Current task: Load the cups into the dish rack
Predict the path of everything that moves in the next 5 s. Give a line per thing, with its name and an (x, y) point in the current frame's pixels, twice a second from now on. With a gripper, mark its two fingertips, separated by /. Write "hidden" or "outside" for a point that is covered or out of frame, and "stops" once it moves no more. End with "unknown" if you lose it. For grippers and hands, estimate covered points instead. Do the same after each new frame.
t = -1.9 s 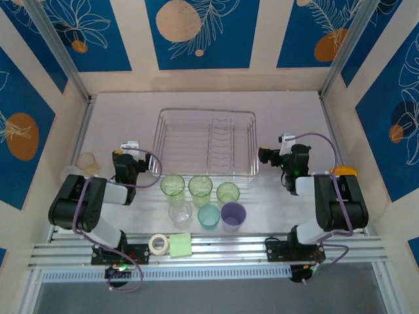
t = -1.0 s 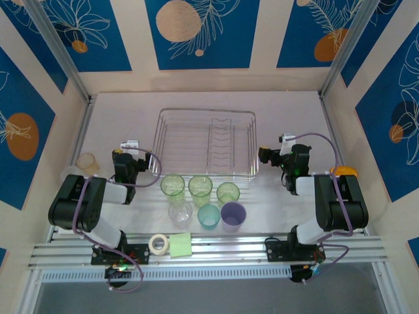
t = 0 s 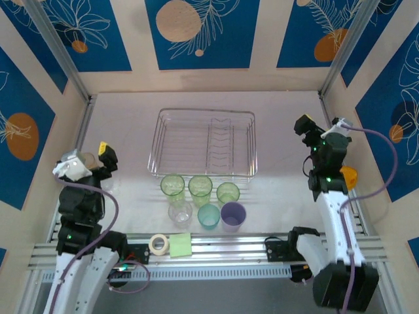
tall green cup: (200, 191) (200, 191) (200, 191) (200, 191) (200, 191) (200, 191) (206, 172) (213, 153) (219, 134) (197, 148) (191, 150)
robot's left gripper: (74, 153)/(103, 142) (105, 176)/(129, 168) (107, 183)/(129, 173) (111, 183)/(133, 173) (113, 183)/(134, 174) (113, 183)/(134, 174) (109, 181)/(130, 172) (134, 165)/(146, 162) (157, 151)/(160, 152) (176, 151)/(180, 157) (178, 149)/(180, 158)
robot's right gripper: (305, 117)/(325, 130) (265, 130)/(280, 135) (221, 171)/(234, 168) (212, 183)/(221, 179) (207, 183)/(214, 179) (208, 183)/(211, 181) (214, 178)/(215, 178) (251, 149)/(251, 149) (239, 134)/(239, 134) (216, 145)/(216, 145) (208, 145)/(208, 145)

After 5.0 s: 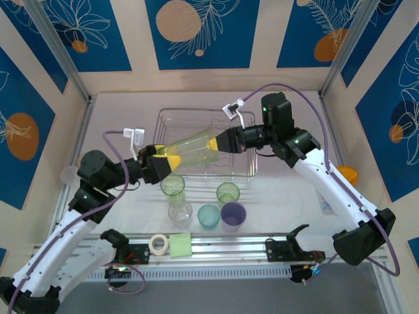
tall green cup: (191, 150) (189, 147) (176, 128) (180, 121) (184, 124) (180, 126) (175, 126) (174, 127) stops
robot's left gripper: (178, 149)/(180, 158) (179, 150)/(180, 155) (164, 142)/(173, 142) (161, 123)/(179, 122) (171, 119)/(187, 123) (167, 119)/(182, 122) (165, 121)/(179, 124) (163, 122)/(177, 125) (159, 118)/(181, 122) (156, 107)/(179, 110) (135, 146)/(160, 147)
robot's right gripper: (208, 145)/(208, 145) (206, 143)/(206, 143) (231, 126)/(237, 132) (262, 138)/(272, 146) (262, 152)/(274, 159) (257, 157)/(272, 162) (253, 161)/(267, 165) (250, 161)/(265, 164) (246, 162)/(262, 163) (237, 165)/(253, 162) (204, 175)/(217, 169)

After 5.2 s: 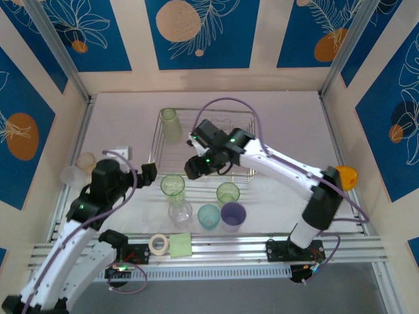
tall green cup: (174, 189) (174, 189) (174, 189) (197, 160) (197, 154) (189, 155) (182, 157) (179, 158) (178, 152) (176, 141) (174, 133)
robot's left gripper: (128, 164)/(152, 163) (118, 179)/(141, 175) (120, 182)/(142, 176) (131, 177)/(149, 171) (167, 164)/(172, 165) (167, 158)/(167, 165) (170, 158)/(169, 165) (170, 161)/(169, 164) (152, 146)/(162, 141) (153, 138)/(169, 137) (166, 126)/(181, 128)
robot's right gripper: (191, 174)/(203, 168) (179, 184)/(189, 179) (184, 180)/(184, 180) (204, 158)/(205, 158) (217, 146)/(218, 146) (206, 150)/(206, 150) (199, 151)/(200, 151) (194, 153)/(195, 154) (231, 149)/(244, 150) (262, 160)/(277, 164) (259, 159)/(273, 163)

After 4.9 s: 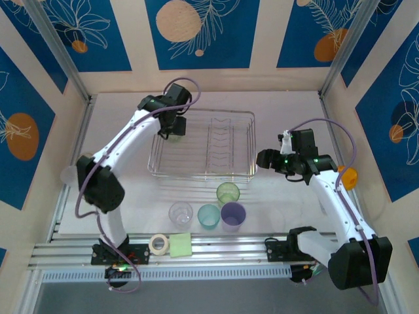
tall green cup: (174, 132) (174, 138) (173, 142) (171, 141) (169, 139) stops
robot's left gripper: (163, 128)/(179, 129) (168, 130)/(182, 132) (165, 140)/(179, 143) (160, 138)/(175, 139) (157, 132)/(172, 133) (158, 136)/(173, 137) (156, 136)/(176, 138) (154, 132)/(178, 135) (138, 134)/(164, 135) (145, 156)/(167, 161) (145, 158)/(167, 163)
robot's right gripper: (259, 160)/(274, 164) (259, 159)/(273, 163) (258, 159)/(272, 163) (258, 159)/(272, 163) (257, 159)/(272, 163) (257, 159)/(272, 163) (256, 160)/(271, 163) (256, 160)/(270, 163) (242, 180)/(256, 179) (242, 209)/(256, 208) (243, 213)/(249, 212)

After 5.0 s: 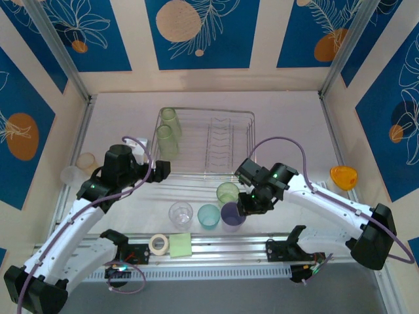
purple cup: (233, 216) (233, 215) (244, 215) (237, 181) (217, 151) (203, 156) (202, 156) (184, 145) (174, 155) (172, 159) (169, 160)
robot's left gripper: (145, 158)/(167, 162) (144, 161)/(167, 165) (145, 161)/(167, 165) (184, 161)/(193, 165) (198, 160)/(202, 169) (199, 156)/(200, 166) (197, 155)/(199, 164) (182, 153)/(190, 156) (156, 153)/(173, 154) (160, 155)/(176, 159) (159, 157)/(174, 162)
robot's right gripper: (243, 213)/(249, 212) (244, 212)/(247, 211) (256, 212)/(257, 212) (251, 170)/(251, 171) (235, 153)/(235, 153) (220, 157)/(220, 158) (219, 156)/(219, 156) (222, 151)/(231, 155) (255, 156)/(264, 164) stops

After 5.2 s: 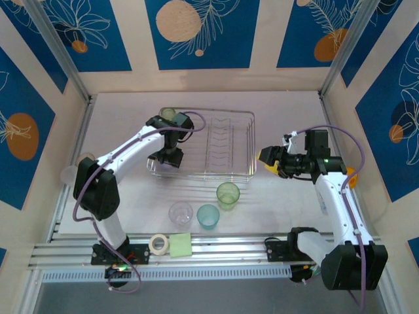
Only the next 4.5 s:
short green cup: (228, 196) (228, 196) (228, 196) (228, 196) (226, 195) (225, 193) (222, 172) (209, 144) (200, 144) (199, 145)
robot's left gripper: (158, 158)/(172, 163) (154, 158)/(172, 163) (147, 157)/(170, 163) (137, 162)/(162, 165) (141, 173)/(164, 175) (146, 178)/(167, 179) (168, 171)/(178, 170) (186, 157)/(187, 159) (192, 147)/(194, 150) (190, 149)/(194, 155)
robot's right gripper: (257, 157)/(266, 165) (257, 158)/(266, 166) (248, 174)/(259, 179) (235, 194)/(248, 195) (232, 193)/(242, 192) (234, 194)/(235, 194) (241, 162)/(242, 162) (215, 146)/(216, 146) (209, 145)/(209, 145) (208, 147)/(208, 147)

